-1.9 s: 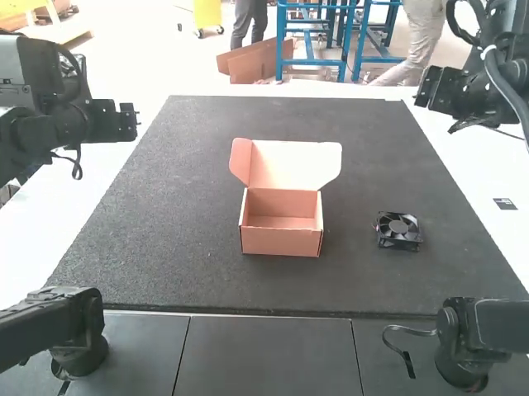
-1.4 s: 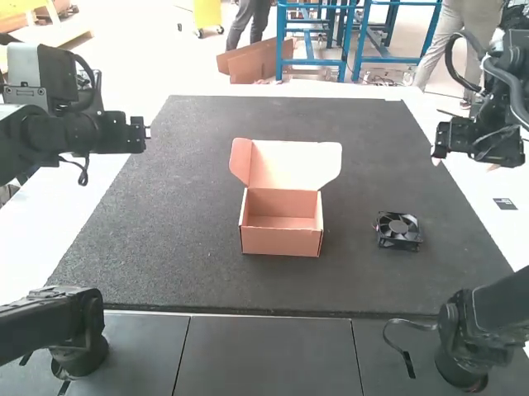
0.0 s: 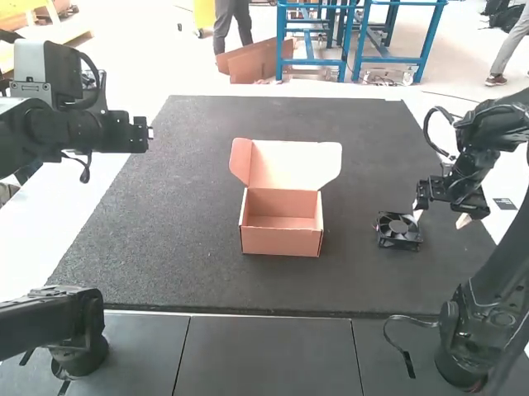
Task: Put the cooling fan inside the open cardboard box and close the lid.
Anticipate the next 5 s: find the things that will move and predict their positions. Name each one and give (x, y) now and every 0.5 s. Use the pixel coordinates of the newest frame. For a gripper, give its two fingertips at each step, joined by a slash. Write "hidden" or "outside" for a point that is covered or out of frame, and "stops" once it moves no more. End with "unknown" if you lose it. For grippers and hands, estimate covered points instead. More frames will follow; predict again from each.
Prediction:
black cooling fan: (399, 231) (401, 230) (404, 229) (407, 214) (413, 179) (375, 159) (309, 164) (279, 180) (277, 196) (289, 212) (288, 223)
robot's left gripper: (102, 136)/(148, 134) (100, 131)/(147, 129) (98, 125)/(146, 122) (98, 127)/(146, 124) (102, 126)/(149, 124) (112, 144)/(157, 143) (111, 146)/(156, 146) (106, 149)/(152, 149) (104, 150)/(151, 150) (102, 145)/(150, 145) (107, 140)/(153, 140)
robot's right gripper: (418, 217)/(456, 223) (415, 225)/(452, 231) (414, 232)/(450, 238) (420, 237)/(420, 237) (437, 190)/(437, 190) (398, 160)/(398, 160) (329, 175)/(329, 175) (294, 184)/(294, 184) (299, 200)/(299, 200) (306, 208)/(307, 208) (275, 183)/(302, 191)

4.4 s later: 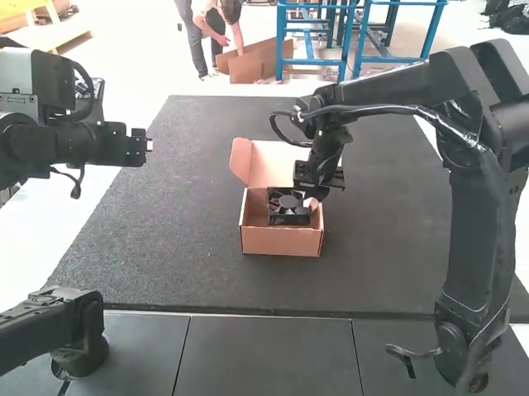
black cooling fan: (289, 206) (288, 223) stops
robot's left gripper: (102, 146)/(150, 146) (104, 140)/(151, 140) (120, 138)/(164, 138) (150, 141)/(190, 143) (164, 133)/(201, 135) (182, 137)/(217, 140) (201, 135)/(235, 139) (209, 137)/(243, 141) (215, 139)/(249, 143) stops
robot's right gripper: (308, 207)/(308, 207) (288, 201)/(310, 206) (288, 120)/(320, 125) (312, 133)/(346, 128) (326, 144)/(360, 144) (325, 138)/(358, 142) (321, 145)/(352, 150) (320, 152)/(348, 157) (323, 147)/(346, 150) (331, 148)/(338, 149) (333, 145)/(333, 145)

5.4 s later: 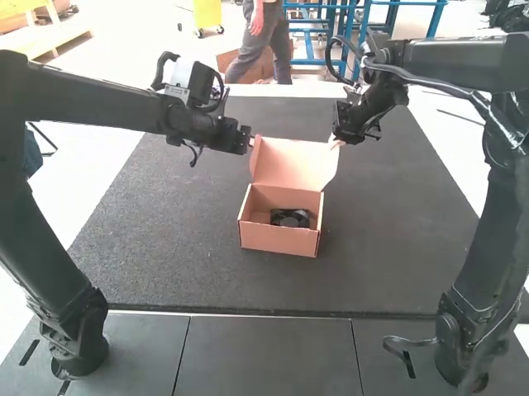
cardboard box with hinged lid: (286, 196) (285, 196) (283, 197) (282, 199) (281, 204) (280, 208) (281, 210) (281, 210) (281, 210) (281, 214) (280, 220)
robot's left gripper: (216, 138)/(250, 142) (217, 146)/(251, 151) (214, 149)/(249, 154) (217, 160)/(251, 166) (214, 175)/(248, 183) (201, 175)/(236, 183) (196, 130)/(234, 135) (231, 123)/(268, 130) (262, 140)/(297, 151) (255, 160)/(288, 174) (246, 184)/(278, 201)
robot's right gripper: (331, 146)/(331, 146) (320, 153)/(320, 153) (314, 169)/(314, 169) (316, 175)/(316, 175) (316, 197)/(316, 197) (319, 206)/(319, 206) (302, 183)/(335, 182) (357, 118)/(396, 116) (374, 132)/(416, 129) (363, 137)/(402, 139) (359, 140)/(397, 144)

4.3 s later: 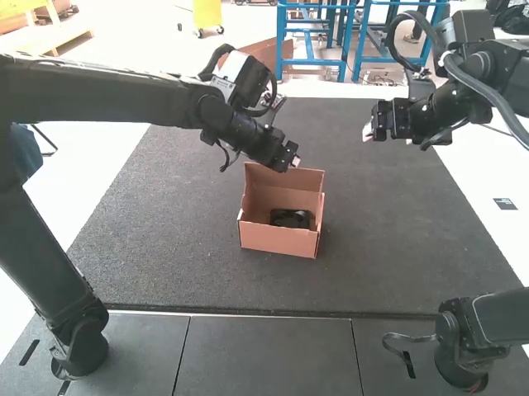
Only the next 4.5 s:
cardboard box with hinged lid: (281, 210) (280, 220) stops
robot's left gripper: (260, 149)/(295, 161) (248, 179)/(280, 195) (247, 186)/(278, 204) (242, 190)/(273, 207) (200, 85)/(241, 93) (136, 96)/(183, 107) (108, 128)/(159, 139) (110, 150)/(159, 160) (108, 180)/(154, 182) (98, 183)/(145, 182)
robot's right gripper: (367, 138)/(407, 138) (360, 140)/(398, 143) (359, 139)/(397, 143) (359, 138)/(396, 143) (358, 121)/(395, 124) (371, 120)/(412, 116) (382, 144)/(425, 137) (393, 180)/(437, 173) (398, 193)/(443, 187) (401, 193)/(447, 190)

